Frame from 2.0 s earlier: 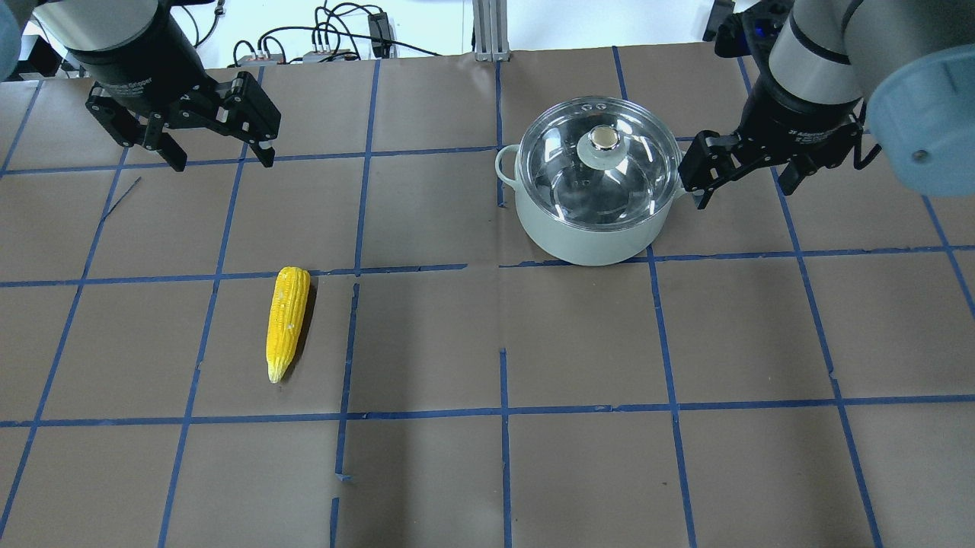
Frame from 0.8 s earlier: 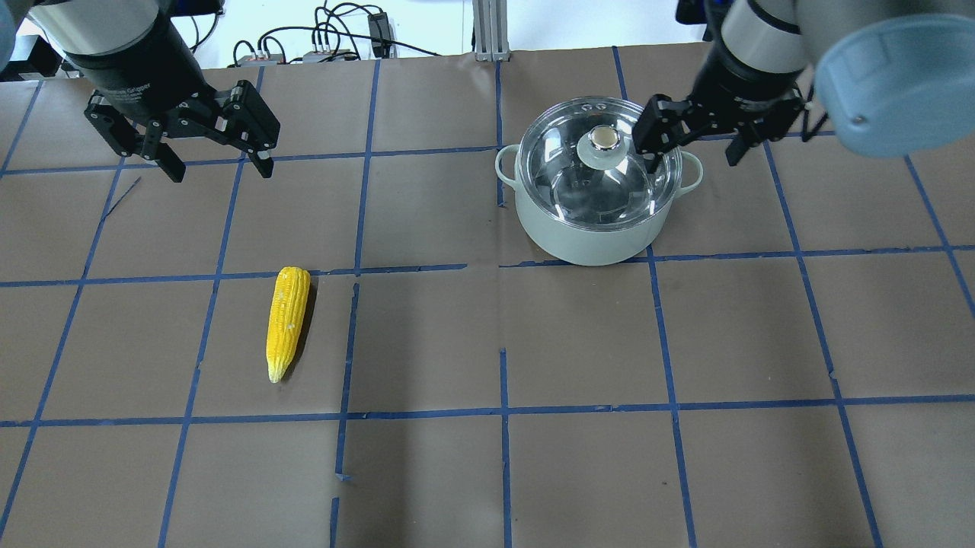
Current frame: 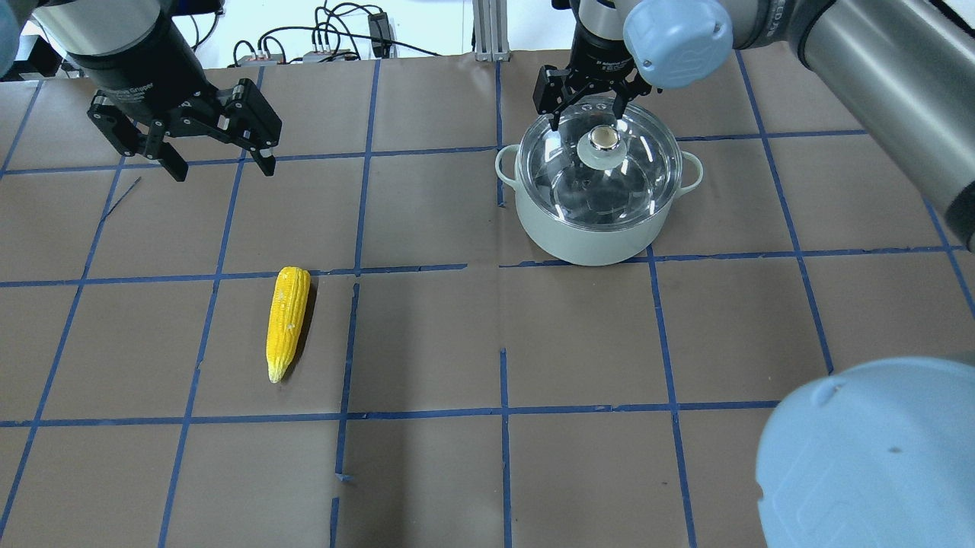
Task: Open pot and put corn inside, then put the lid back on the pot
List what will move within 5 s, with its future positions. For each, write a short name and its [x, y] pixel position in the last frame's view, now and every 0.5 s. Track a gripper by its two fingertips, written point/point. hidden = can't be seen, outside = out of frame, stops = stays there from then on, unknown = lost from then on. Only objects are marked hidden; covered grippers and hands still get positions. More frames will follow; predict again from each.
glass pot lid: [599, 161] [599, 161] [598, 162] [599, 162] [607, 157] [625, 153] [707, 186] [712, 232] [714, 235] [719, 238] [727, 241]
yellow corn cob: [286, 321] [286, 321] [286, 321] [286, 321] [286, 321] [286, 321] [286, 321] [293, 317] [323, 295] [389, 253] [484, 194]
robot's left gripper: [189, 175]/[269, 170] [193, 175]/[272, 171] [197, 182]/[274, 178] [186, 203]/[260, 199] [185, 235]/[249, 230] [217, 258]/[275, 254] [244, 279]/[296, 275] [265, 307]/[313, 304] [292, 294]/[316, 292] [387, 227]/[402, 225] [482, 163]/[498, 162]
robot's right gripper: [554, 129]/[612, 120] [567, 143]/[623, 131] [572, 145]/[622, 135] [580, 148]/[611, 142] [585, 145]/[617, 138] [609, 136]/[646, 128] [691, 169]/[734, 161] [697, 217]/[739, 212] [699, 220]/[742, 215] [702, 221]/[745, 216] [711, 224]/[754, 218]

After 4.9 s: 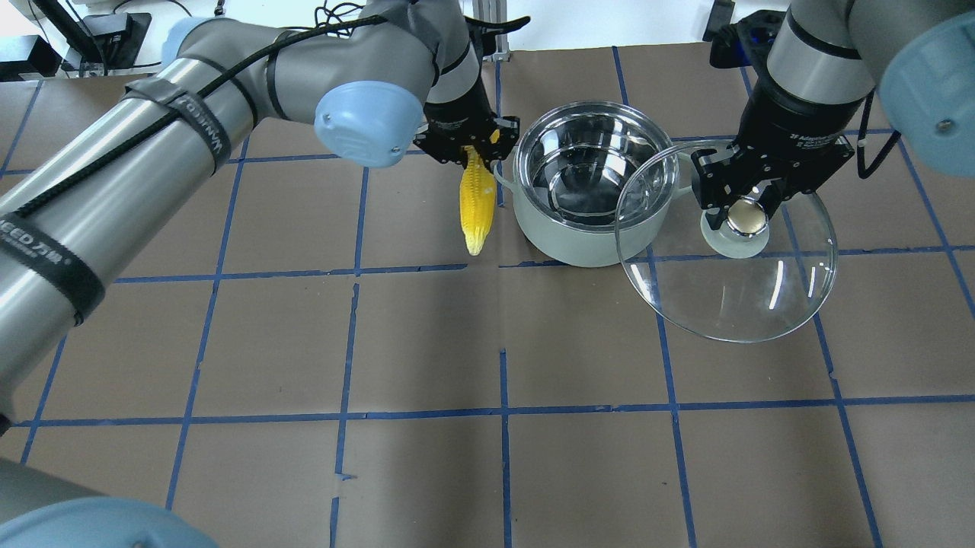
glass pot lid: [727, 241] [735, 242] [738, 242] [738, 242] [725, 224] [655, 170] [604, 147] [599, 156] [597, 162] stops
yellow corn cob: [477, 198] [547, 162] [575, 166] [581, 174] stops
robot's left gripper: [473, 169]/[490, 168] [543, 133]/[560, 132] [551, 132]/[585, 131] [520, 124]/[578, 123] [393, 123]/[453, 127] [252, 155]/[323, 155] [204, 150]/[282, 146] [206, 147]/[284, 142] [209, 146]/[286, 141] [206, 134]/[283, 130] [209, 128]/[286, 124]
robot's right gripper: [710, 224]/[753, 218] [717, 225]/[760, 219] [722, 226]/[765, 220] [721, 227]/[765, 220] [709, 208]/[753, 201] [636, 151]/[676, 142] [588, 124]/[622, 116] [582, 138]/[613, 130] [580, 147]/[610, 139] stops

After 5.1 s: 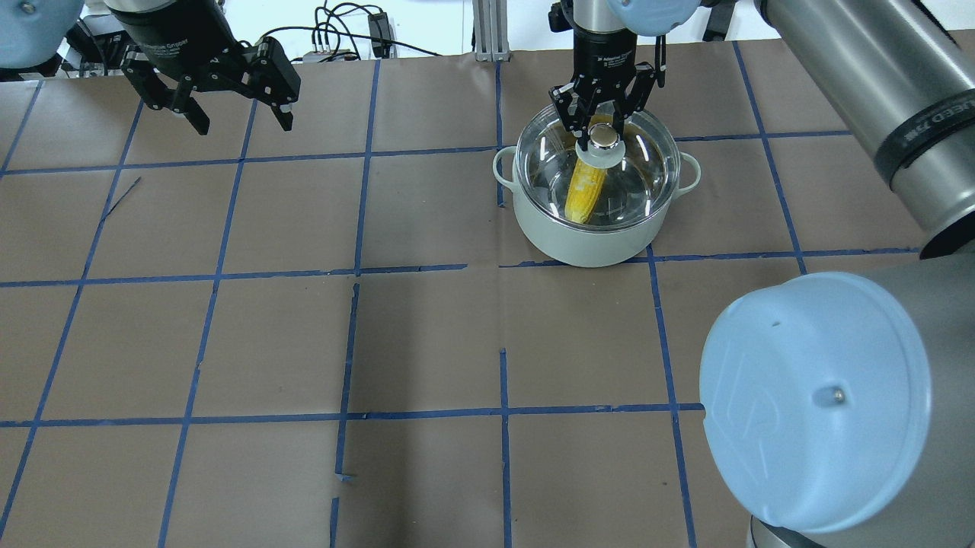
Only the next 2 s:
robot's right gripper: [583, 148]/[613, 140] [583, 149]/[614, 140] [571, 138]/[629, 125] [604, 110]/[666, 98] [641, 139]/[716, 125]

